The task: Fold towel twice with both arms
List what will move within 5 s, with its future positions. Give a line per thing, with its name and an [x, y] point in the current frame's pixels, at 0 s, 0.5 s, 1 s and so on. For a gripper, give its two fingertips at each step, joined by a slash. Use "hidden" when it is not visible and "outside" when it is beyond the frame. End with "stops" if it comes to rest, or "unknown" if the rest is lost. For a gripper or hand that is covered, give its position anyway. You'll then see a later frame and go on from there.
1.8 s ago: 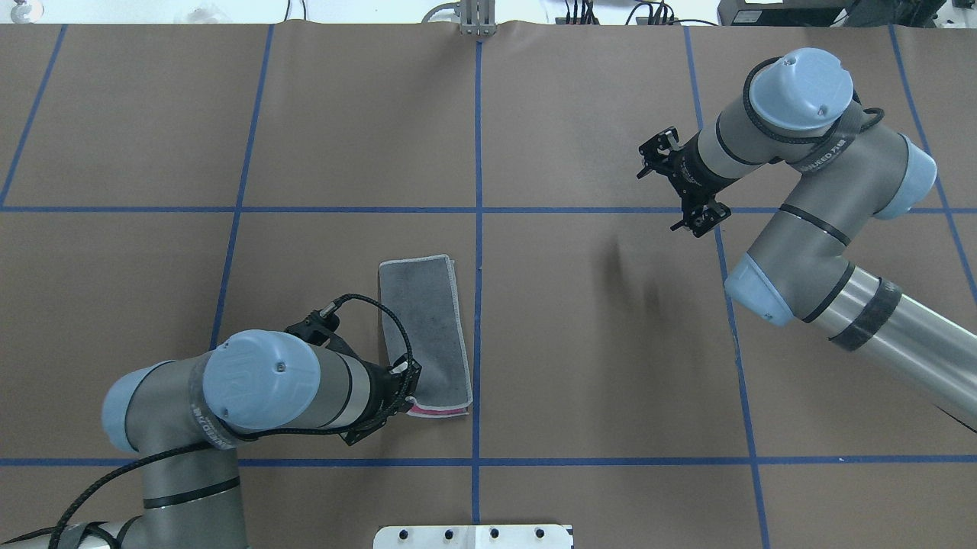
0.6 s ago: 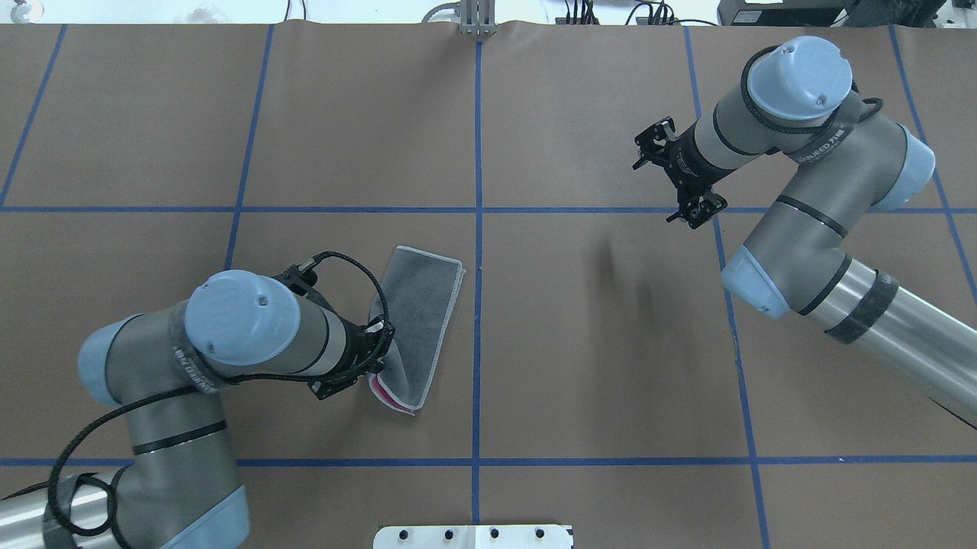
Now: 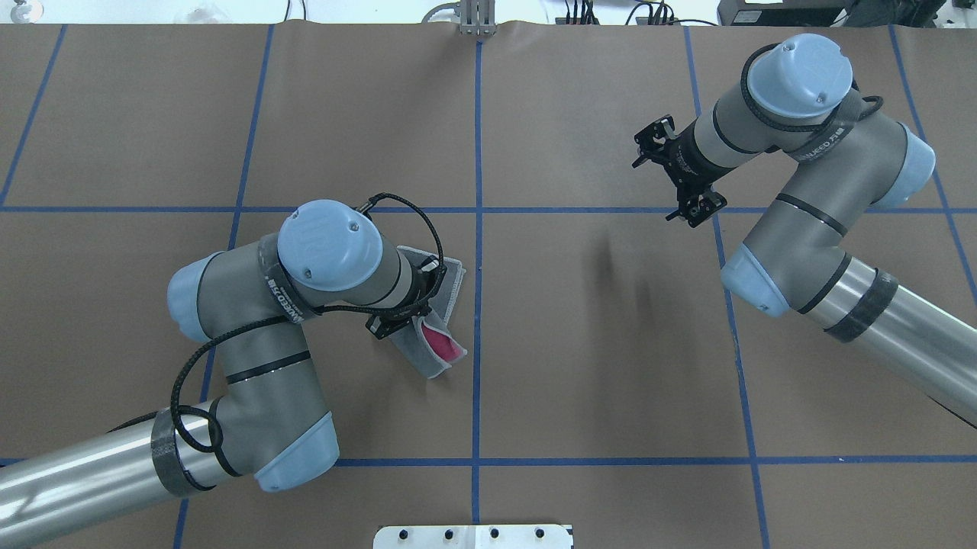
grey and pink towel: [424, 310] [421, 296] [418, 281] [412, 259] [412, 259] [412, 259] [412, 257] stops
robot's left gripper: [424, 311]/[424, 311] [406, 266]/[406, 265] [421, 244]/[421, 244] [401, 205]/[416, 187] [387, 194]/[424, 150] [400, 218]/[437, 178] [409, 235]/[446, 197] [408, 212]/[445, 174] [411, 201]/[447, 163] stops

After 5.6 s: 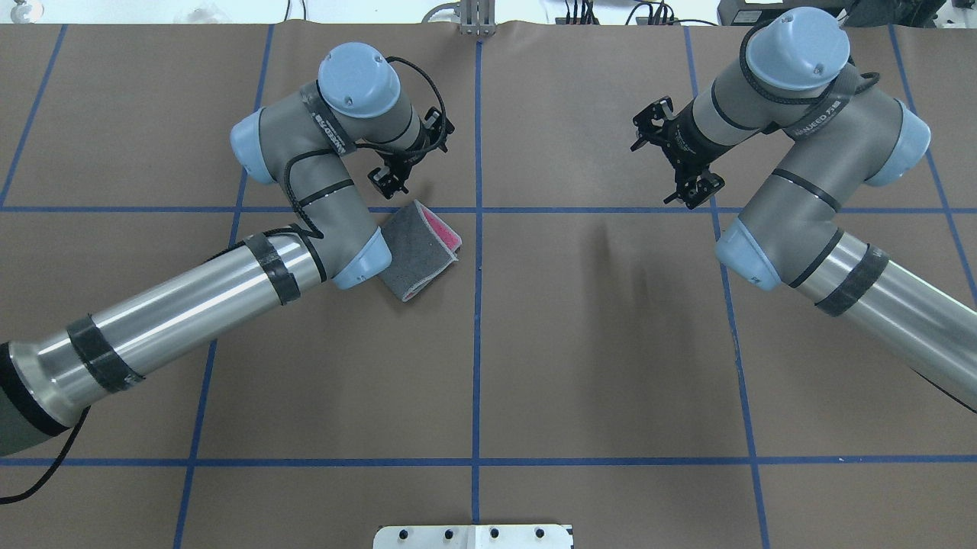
robot's left gripper: [406, 189]/[442, 152] [370, 144]/[412, 106] [210, 140]/[268, 125] [27, 146]/[90, 162] outside outside outside outside outside outside outside
robot's right gripper: [637, 152]/[668, 199] [657, 129]/[691, 177] [728, 113]/[773, 150] [844, 134]/[901, 151] [955, 145]/outside outside outside outside outside outside outside

